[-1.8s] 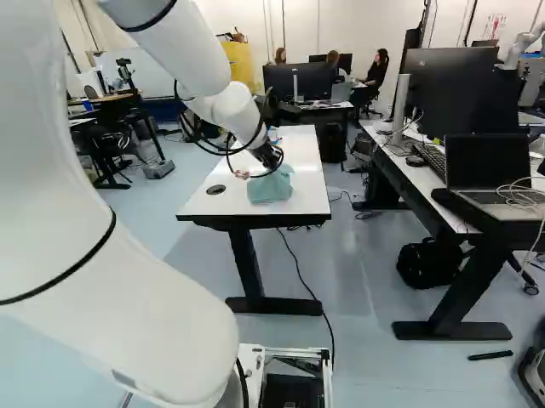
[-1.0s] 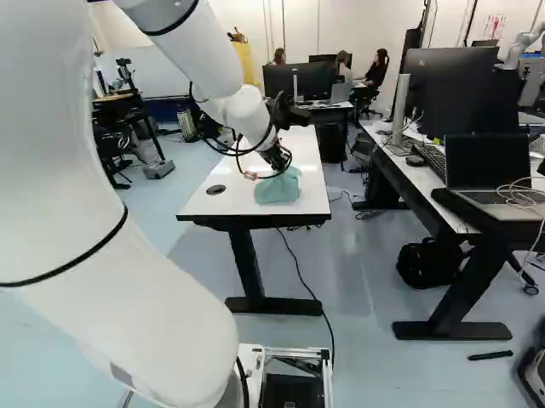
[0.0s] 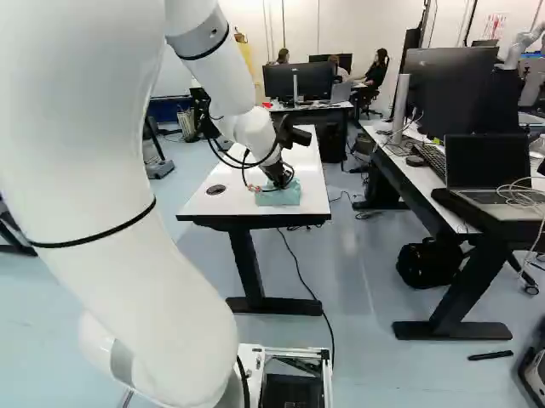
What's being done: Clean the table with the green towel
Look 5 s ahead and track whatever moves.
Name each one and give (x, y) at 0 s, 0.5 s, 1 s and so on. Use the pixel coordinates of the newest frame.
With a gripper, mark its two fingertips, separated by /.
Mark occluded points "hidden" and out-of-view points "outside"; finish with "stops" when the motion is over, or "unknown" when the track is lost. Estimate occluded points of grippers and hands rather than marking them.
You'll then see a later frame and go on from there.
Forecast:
green towel: (278, 193) (278, 193) (278, 194) (285, 190) (285, 185) (281, 183) (273, 184) (269, 190) (272, 195) (280, 195) (288, 193)
robot's right gripper: (286, 190)/(286, 191) (285, 193)/(286, 194) (285, 194)/(285, 195) (292, 189)/(293, 189) (295, 183)/(295, 183) (285, 180)/(286, 180) (275, 183)/(276, 183) (272, 189)/(272, 189) (276, 194)/(277, 195) (288, 198)/(289, 198) (301, 195)/(302, 196)

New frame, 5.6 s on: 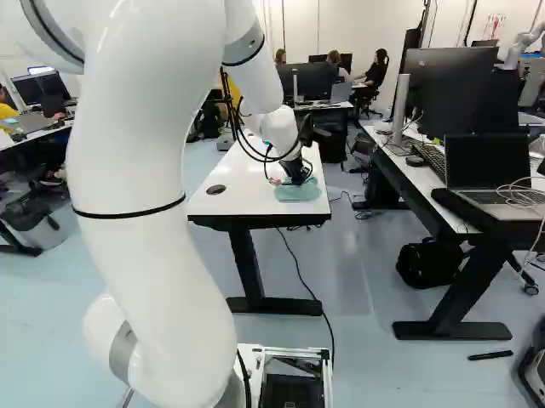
green towel: (297, 190) (292, 185) (284, 182) (275, 183) (266, 187) (263, 189) (261, 191) (258, 194) stops
robot's right gripper: (302, 188)/(303, 188) (296, 182)/(296, 182) (285, 179)/(286, 179) (274, 180)/(275, 180) (265, 185)/(266, 185) (260, 191)/(261, 191) (260, 187)/(261, 187) (256, 184)/(257, 184) (252, 188)/(253, 188) (252, 188)/(253, 188) (253, 182)/(254, 182)

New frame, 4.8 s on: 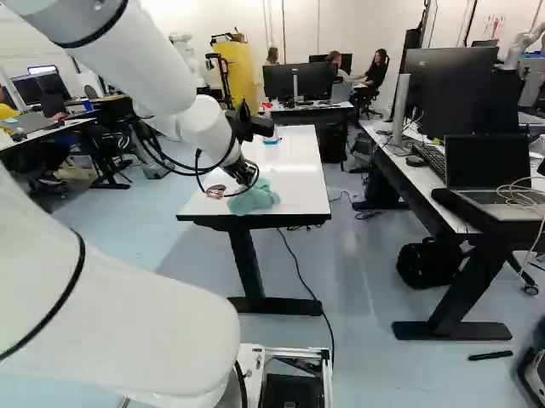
green towel: (253, 197) (258, 192) (267, 186) (272, 181) (275, 183) (275, 186) (275, 188) (274, 189) (273, 190) (277, 190) (284, 190)
robot's right gripper: (251, 186)/(252, 187) (260, 175)/(261, 175) (272, 169)/(273, 170) (277, 163)/(278, 164) (279, 168)/(280, 168) (279, 176)/(280, 176) (280, 183)/(281, 183) (279, 184)/(280, 185) (276, 189)/(277, 190) (278, 190)/(278, 191) (290, 190)/(290, 191)

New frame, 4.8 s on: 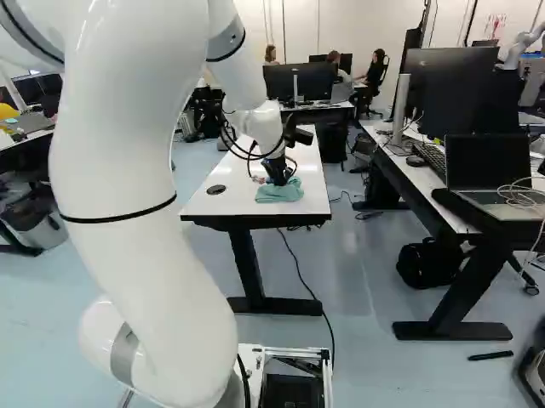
green towel: (279, 190) (289, 188) (292, 185) (287, 184) (280, 183) (275, 188) (271, 194) (272, 198) (278, 198) (281, 194) (279, 188)
robot's right gripper: (285, 191)/(285, 191) (297, 188)/(297, 189) (297, 182)/(298, 183) (288, 179)/(289, 179) (278, 182)/(278, 182) (269, 187)/(270, 187) (265, 193)/(266, 194) (270, 199)/(271, 200) (283, 196)/(283, 197) (286, 190)/(286, 190) (282, 184)/(283, 184)

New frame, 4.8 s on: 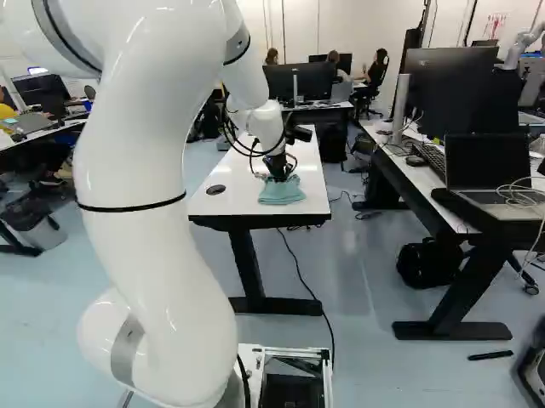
green towel: (281, 190) (277, 186) (271, 182) (265, 184) (265, 188) (258, 190) (253, 192) (249, 191) (240, 189) (234, 188) (232, 191)
robot's right gripper: (285, 186)/(285, 186) (278, 181)/(279, 181) (269, 178)/(269, 179) (262, 183)/(263, 183) (264, 184)/(264, 185) (254, 181)/(255, 182) (247, 178)/(248, 178) (247, 178)/(248, 178) (237, 171)/(238, 171) (230, 168)/(231, 169) (222, 166)/(240, 170)

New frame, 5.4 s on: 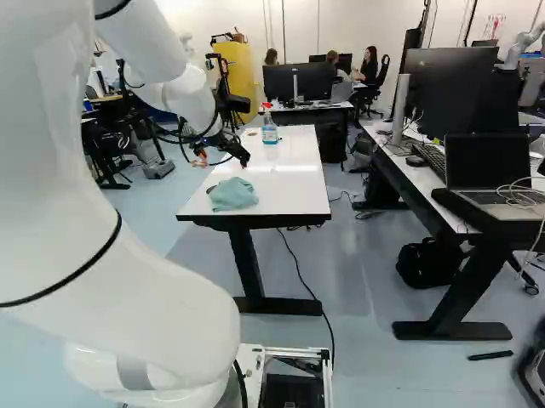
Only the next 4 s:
robot's right gripper: (212, 160)/(247, 168) (212, 156)/(247, 165) (214, 157)/(249, 165) (218, 160)/(253, 168) (225, 166)/(259, 172) (231, 174)/(266, 178) (235, 182)/(271, 185) (235, 189)/(272, 190) (234, 193)/(271, 194)

